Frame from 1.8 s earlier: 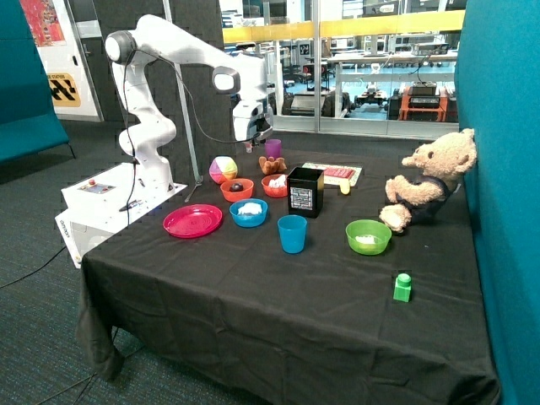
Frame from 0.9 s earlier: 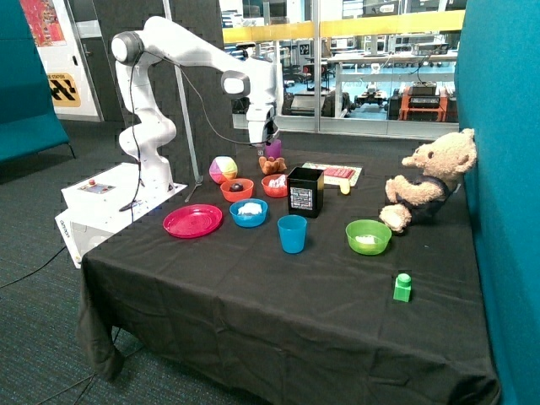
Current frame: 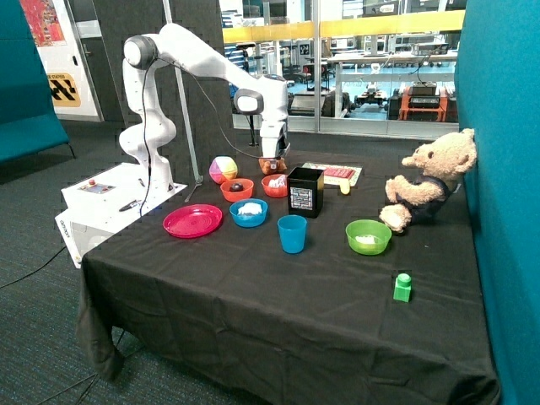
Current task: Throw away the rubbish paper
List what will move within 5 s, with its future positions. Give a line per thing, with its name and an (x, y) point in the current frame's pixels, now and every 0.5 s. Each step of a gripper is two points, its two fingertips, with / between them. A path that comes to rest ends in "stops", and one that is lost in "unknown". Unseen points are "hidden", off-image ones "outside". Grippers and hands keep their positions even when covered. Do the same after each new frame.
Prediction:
crumpled white paper: (278, 183) (278, 183) (278, 183) (278, 183) (278, 183) (278, 183) (278, 183) (278, 183) (276, 183) (274, 179) (275, 168)
gripper: (275, 168)/(279, 161) (278, 176)/(283, 167) (279, 181)/(284, 173) (278, 183)/(283, 175) (277, 186)/(282, 178) (279, 186)/(282, 180) (279, 187)/(283, 181) (279, 188)/(283, 181) (281, 185)/(281, 183) (280, 181)/(280, 181) (279, 166)/(279, 166)

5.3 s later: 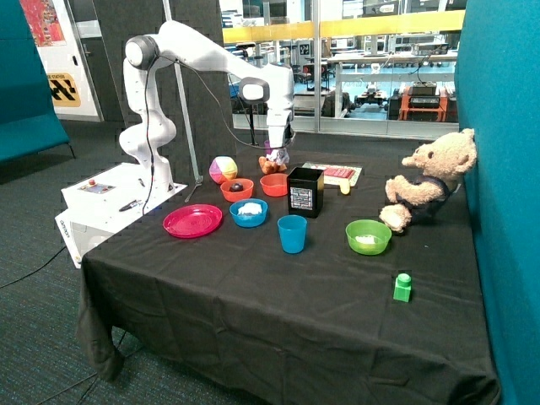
crumpled white paper: (278, 156) (285, 143) (292, 148) (300, 159) (305, 167) (307, 170) hidden hidden hidden hidden hidden
gripper: (283, 154)/(283, 154) (290, 141)/(290, 140) (298, 145)/(299, 145) (304, 156)/(305, 155) (310, 164)/(311, 164) (311, 167)/(312, 166) (306, 170)/(313, 163) (292, 164)/(299, 157) (268, 162)/(275, 155) (250, 164)/(257, 157) (241, 170)/(248, 163)

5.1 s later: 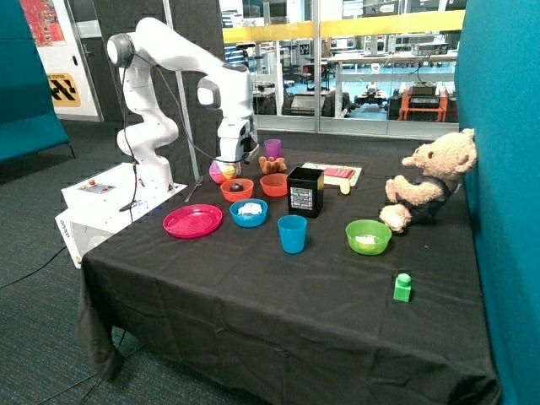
gripper: (240, 172)/(247, 164) (239, 183)/(247, 175) (241, 192)/(247, 185) (240, 200)/(247, 192) (240, 206)/(249, 197) (243, 209)/(252, 199) (245, 211)/(254, 202) (246, 213)/(254, 204) (246, 214)/(254, 205) (247, 213)/(252, 207) (249, 210)/(251, 208)

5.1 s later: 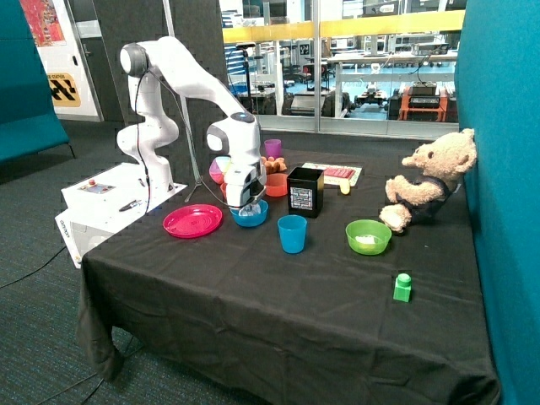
crumpled white paper: (250, 210) (250, 201) (253, 181) (263, 164) (277, 156) (289, 152) (295, 160) (300, 169) (304, 178) hidden hidden
gripper: (249, 210)/(251, 208) (249, 200)/(251, 198) (252, 182)/(253, 180) (263, 162)/(264, 161) (279, 153)/(280, 152) (290, 149)/(290, 148) (296, 154)/(297, 153) (300, 167)/(301, 166) (305, 176)/(306, 175) stops

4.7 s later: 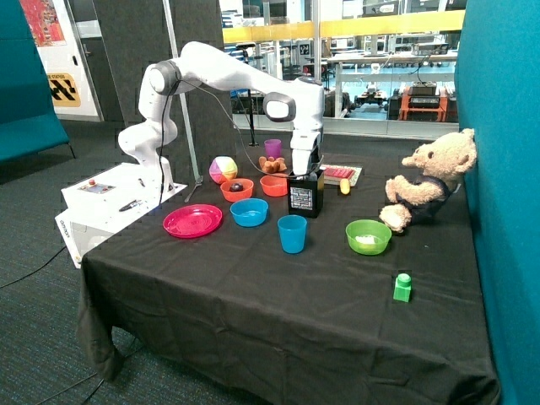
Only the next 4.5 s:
gripper: (307, 178)/(307, 177) (305, 180)/(307, 177) (302, 181)/(307, 173) (303, 177)/(308, 169) (299, 178)/(305, 169) (296, 178)/(302, 169) (302, 166)/(303, 164) (298, 159)/(298, 159) (288, 156)/(288, 156) (287, 159)/(287, 159)

